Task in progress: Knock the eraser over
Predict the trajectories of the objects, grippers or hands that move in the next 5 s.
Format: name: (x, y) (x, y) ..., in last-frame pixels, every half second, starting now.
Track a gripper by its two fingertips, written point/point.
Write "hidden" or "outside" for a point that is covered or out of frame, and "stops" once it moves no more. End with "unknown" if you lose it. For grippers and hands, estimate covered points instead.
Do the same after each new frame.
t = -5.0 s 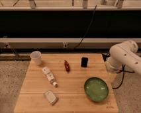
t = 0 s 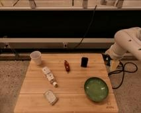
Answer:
robot's right gripper: (111, 70)/(106, 55) (111, 70)/(106, 54) (111, 69)/(106, 54) (111, 69)/(105, 53) (112, 69)/(105, 53) (112, 68)/(105, 53) (112, 68)/(105, 53) (112, 68)/(105, 52) (106, 65)/(103, 59) (98, 66)/(98, 65) (94, 66)/(93, 65)

